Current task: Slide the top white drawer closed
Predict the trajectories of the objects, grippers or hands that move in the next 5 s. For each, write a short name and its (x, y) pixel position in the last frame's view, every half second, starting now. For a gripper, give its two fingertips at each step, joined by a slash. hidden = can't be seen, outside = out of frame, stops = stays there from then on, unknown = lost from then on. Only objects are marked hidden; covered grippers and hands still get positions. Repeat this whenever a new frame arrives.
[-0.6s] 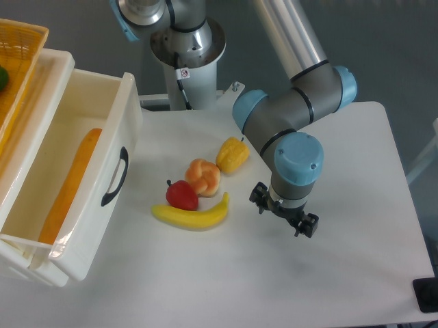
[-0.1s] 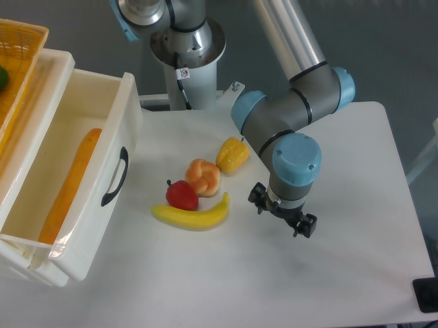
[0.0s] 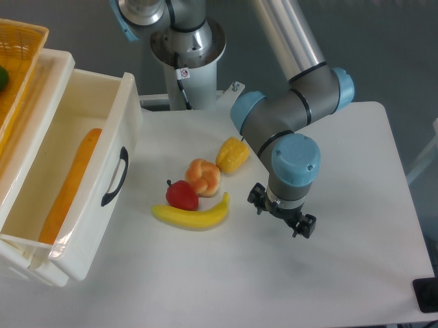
top white drawer with black handle: (74, 171) (74, 171) (74, 171) (74, 171) (74, 171) (74, 171) (72, 170) (66, 167) (55, 163) (42, 161) (34, 160)
gripper: (295, 232)/(262, 211) (276, 212)/(245, 192) (254, 208)/(217, 196) (188, 189)/(177, 186) (149, 184)/(149, 184) (137, 182)/(137, 182) (130, 179)/(130, 179) (120, 172)/(120, 172) (110, 169)/(110, 169) (91, 166)/(91, 166) (82, 166)/(82, 166)

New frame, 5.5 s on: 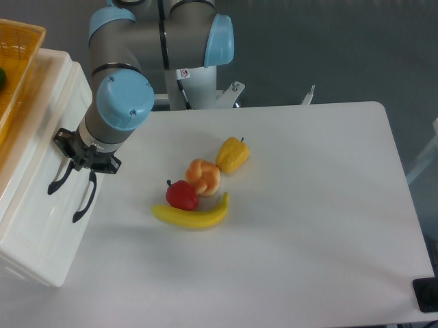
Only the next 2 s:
gripper: (78, 166)/(78, 166) (95, 181)/(67, 166) (175, 198)/(133, 183) (259, 215)/(219, 205) (317, 209)/(282, 190)

